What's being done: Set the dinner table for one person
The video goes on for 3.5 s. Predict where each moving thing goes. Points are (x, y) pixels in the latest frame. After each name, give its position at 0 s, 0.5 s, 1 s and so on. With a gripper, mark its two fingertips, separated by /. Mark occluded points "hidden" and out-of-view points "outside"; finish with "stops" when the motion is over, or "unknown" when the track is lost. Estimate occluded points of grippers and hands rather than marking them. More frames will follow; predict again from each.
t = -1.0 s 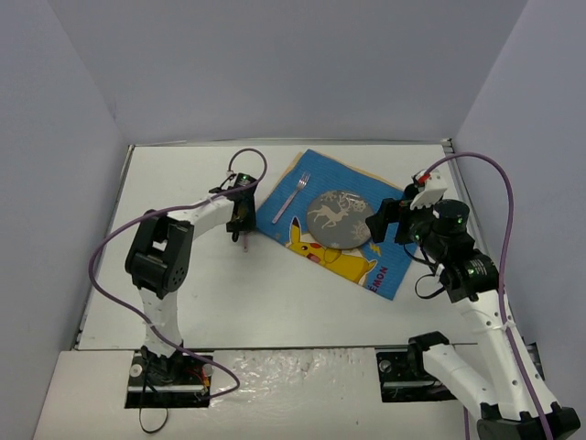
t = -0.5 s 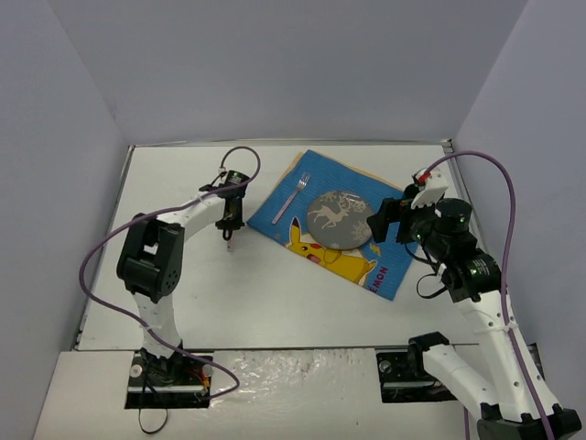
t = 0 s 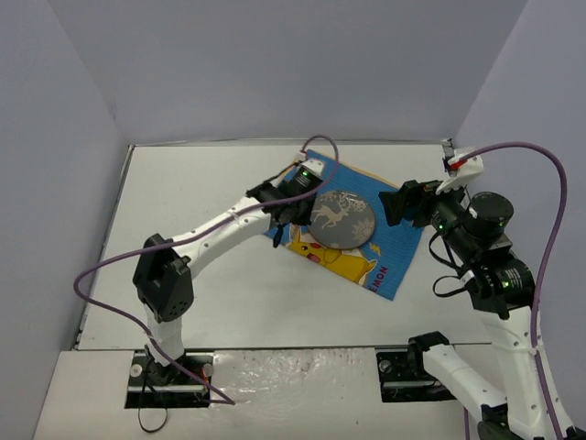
pink-handled knife: (299, 214) (361, 235) (379, 251) stops
left gripper: (293, 217)/(300, 220) (354, 241)/(361, 245) (372, 254)/(379, 258) (372, 256)/(381, 262) (346, 237)/(376, 249) (262, 192)/(319, 198) (124, 235)/(190, 222) (81, 264)/(148, 245)
right gripper: (380, 193)/(414, 181) (397, 198)/(441, 189) (406, 206)/(450, 196) (405, 209)/(450, 199) (416, 215)/(463, 205) (448, 226)/(501, 221) (452, 245)/(504, 244) (447, 244)/(498, 245)

